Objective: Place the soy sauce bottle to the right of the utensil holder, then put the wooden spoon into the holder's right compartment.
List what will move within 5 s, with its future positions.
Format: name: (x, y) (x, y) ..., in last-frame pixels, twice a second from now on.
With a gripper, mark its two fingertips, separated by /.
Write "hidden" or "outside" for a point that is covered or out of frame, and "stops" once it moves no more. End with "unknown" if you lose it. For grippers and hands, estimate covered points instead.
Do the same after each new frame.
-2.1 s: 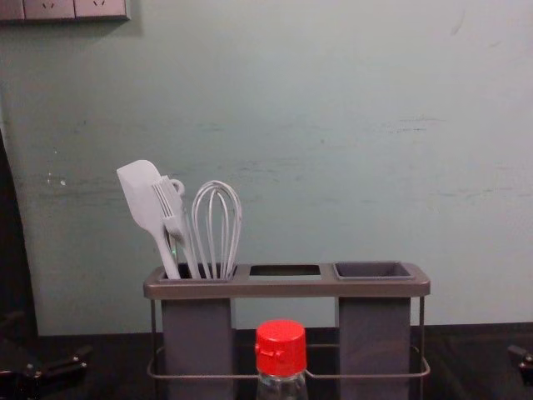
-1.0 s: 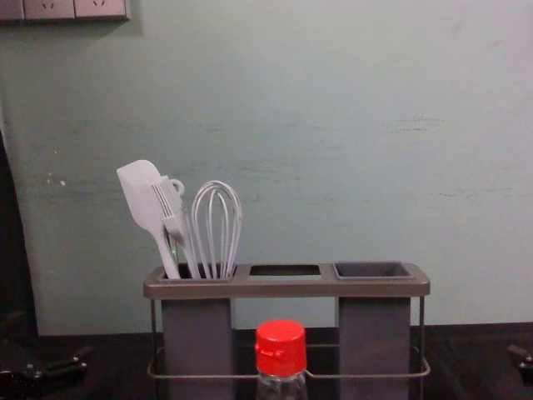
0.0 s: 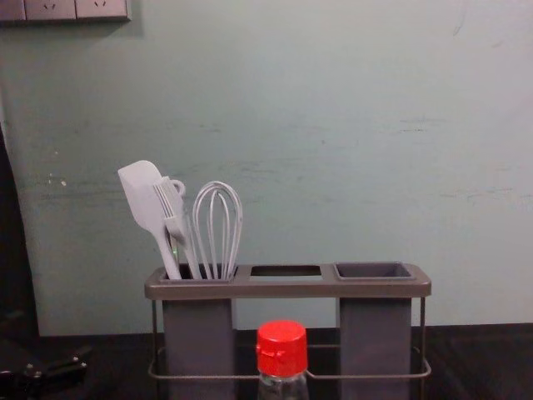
red-capped soy sauce bottle: (281, 367) (281, 367) (281, 367) (281, 367) (281, 367) (281, 367) (281, 367) (291, 359) (443, 339) (511, 333) (501, 326)
robot's right gripper: outside (478, 357)/(509, 303) (350, 396)/(381, 329) outside/(319, 334) (244, 386)/(288, 325) (243, 382)/(286, 324) (253, 366)/(277, 334) (265, 350)/(282, 327) (434, 291)/(447, 271) outside (482, 256)/(498, 244)

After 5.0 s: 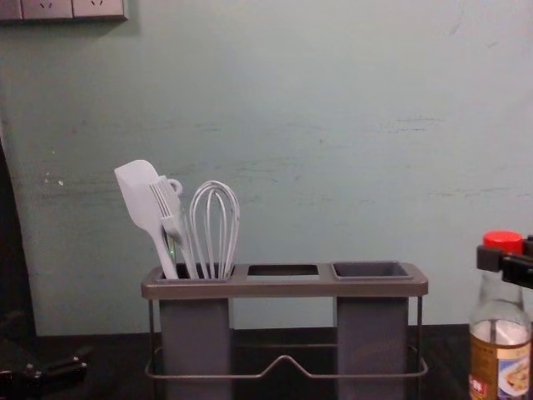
red-capped soy sauce bottle: (501, 326) (466, 322) (459, 326) (455, 330) stops
robot's right gripper: (482, 256)/(498, 244) (451, 249)/(466, 240) (444, 258)/(460, 249) (442, 260)/(457, 251) (434, 264)/(464, 246) (432, 266)/(472, 242) (452, 228)/(491, 200) (444, 298)/(479, 249) outside outside outside

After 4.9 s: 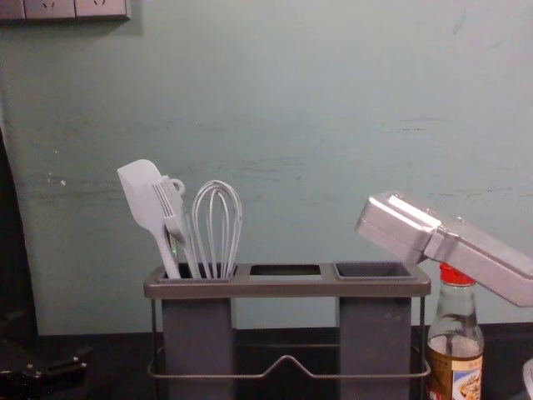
wooden spoon: hidden hidden hidden hidden hidden hidden hidden hidden (369, 302) (379, 250) (372, 186)
robot's right gripper: outside outside outside outside outside outside outside outside (310, 357)/(354, 306) (309, 201)/(350, 167) (309, 111)/(347, 93)

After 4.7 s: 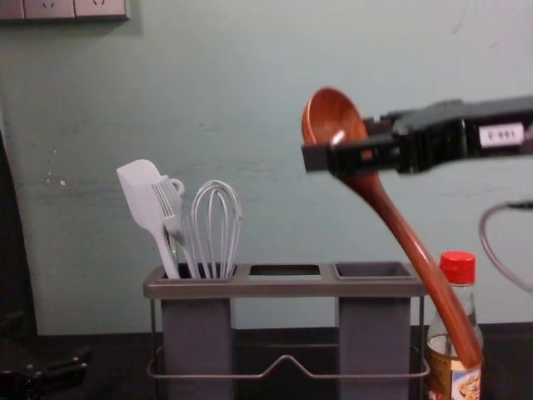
wooden spoon: (386, 215) (362, 167) (341, 146) (327, 162) (327, 182) (338, 199) (351, 210) (360, 226) (360, 254) (362, 262) (363, 262)
robot's right gripper: (310, 158)/(350, 132) (302, 95)/(339, 78) (286, 105)/(321, 89) (273, 124)/(307, 108) (274, 146)/(306, 128) (289, 150)/(322, 131) (316, 171)/(349, 150) (339, 192)/(372, 170) (340, 229)/(374, 205) (343, 234)/(377, 211) (342, 234)/(378, 210)

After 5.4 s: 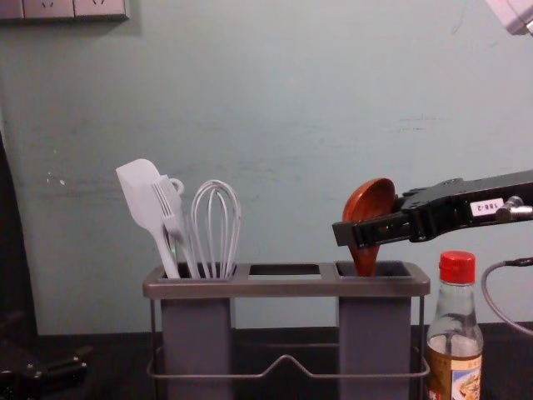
wooden spoon: (366, 265) (359, 265) (352, 265) (346, 265) stops
robot's right gripper: (340, 236)/(381, 208) (342, 232)/(384, 203) (371, 206)/(421, 174) (408, 212)/(472, 174) (439, 238)/(513, 193) (450, 261)/(529, 215) (438, 307)/(513, 257) (459, 310)/outside (470, 317)/outside stops

